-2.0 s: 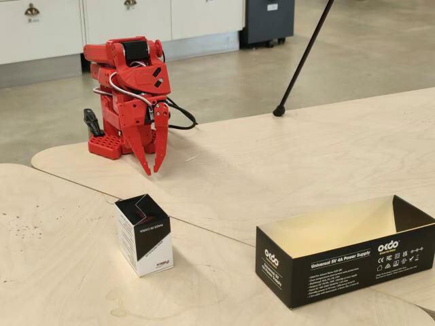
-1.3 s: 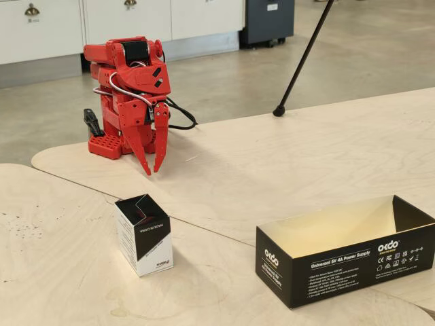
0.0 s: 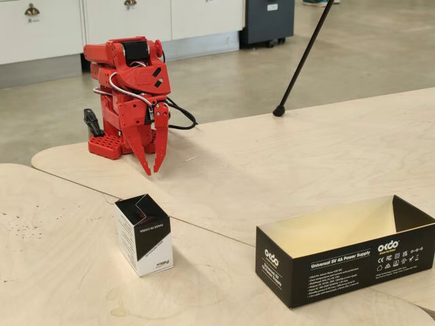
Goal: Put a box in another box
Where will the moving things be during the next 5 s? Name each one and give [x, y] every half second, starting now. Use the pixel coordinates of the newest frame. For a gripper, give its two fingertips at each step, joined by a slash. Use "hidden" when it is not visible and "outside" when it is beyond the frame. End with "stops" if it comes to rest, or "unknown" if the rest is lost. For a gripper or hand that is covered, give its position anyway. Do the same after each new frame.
small black and white box: [143, 235] [143, 235] [143, 235] [143, 235] [143, 235] [143, 235] [143, 235] [143, 235] [140, 236] [132, 229] [171, 174]
red robot gripper: [150, 175]/[156, 172] [150, 175]/[156, 172] [154, 174]/[162, 171] [130, 111]/[157, 101] [81, 127]/[138, 122] [94, 156]/[167, 149] [100, 181]/[175, 174] [103, 205]/[176, 197] [105, 223]/[169, 216] [109, 218]/[155, 212] [144, 167]/[189, 158]

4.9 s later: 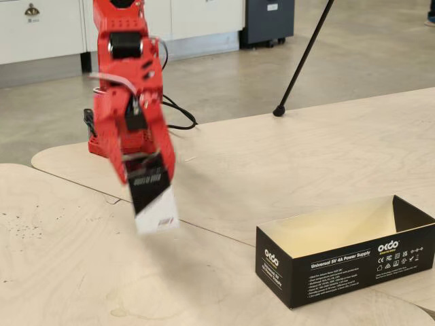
small black and white box: [151, 194] [253, 96] [311, 126] [330, 154] [332, 174] [337, 206] [339, 221] stops
red robot gripper: [124, 184]/[171, 179] [224, 98]/[263, 74] [278, 124]/[319, 106] [297, 153]/[337, 135] [299, 173]/[340, 155] [283, 165]/[333, 137] [230, 124]/[271, 105] [182, 146]/[194, 141] [159, 170]/[165, 167] [148, 175]/[153, 173] [149, 175]/[154, 172]

